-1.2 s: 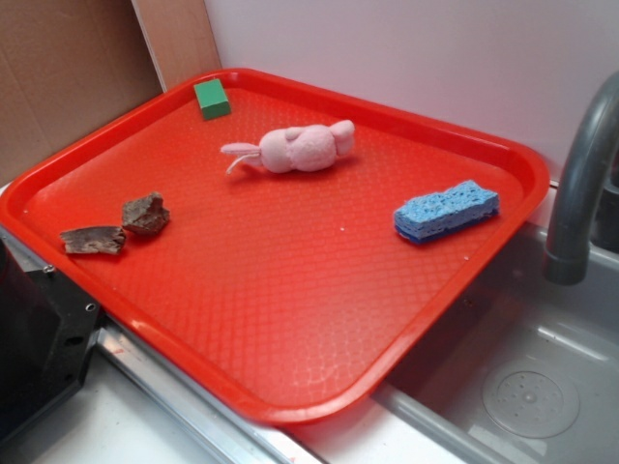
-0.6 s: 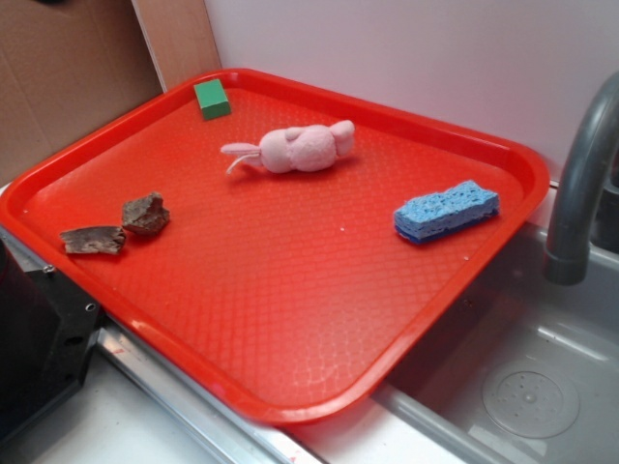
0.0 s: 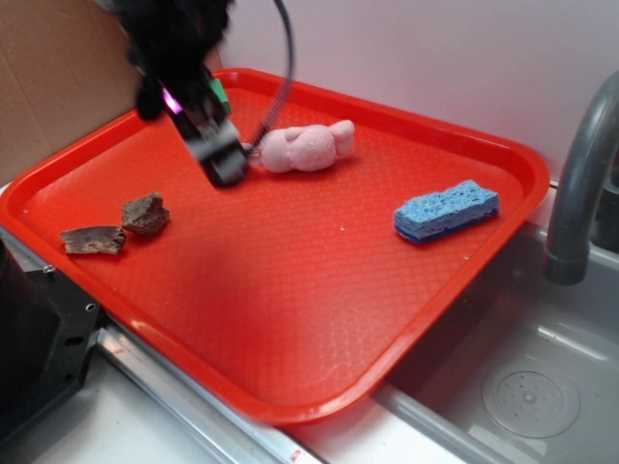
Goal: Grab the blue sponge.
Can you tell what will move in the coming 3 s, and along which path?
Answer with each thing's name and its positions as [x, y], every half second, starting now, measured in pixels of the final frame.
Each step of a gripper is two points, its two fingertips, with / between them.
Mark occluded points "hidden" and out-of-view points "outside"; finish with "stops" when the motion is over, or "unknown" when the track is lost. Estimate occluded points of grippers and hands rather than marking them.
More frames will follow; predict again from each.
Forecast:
blue sponge: [447, 211] [447, 211] [447, 211] [451, 207] [462, 202] [441, 204] [330, 130]
robot's right gripper: [196, 114]/[230, 164] [221, 127]/[258, 169] [247, 129]/[280, 173] [366, 164]/[395, 219] [439, 186]/[472, 241] [428, 202]/[457, 242] [296, 146]/[327, 167]

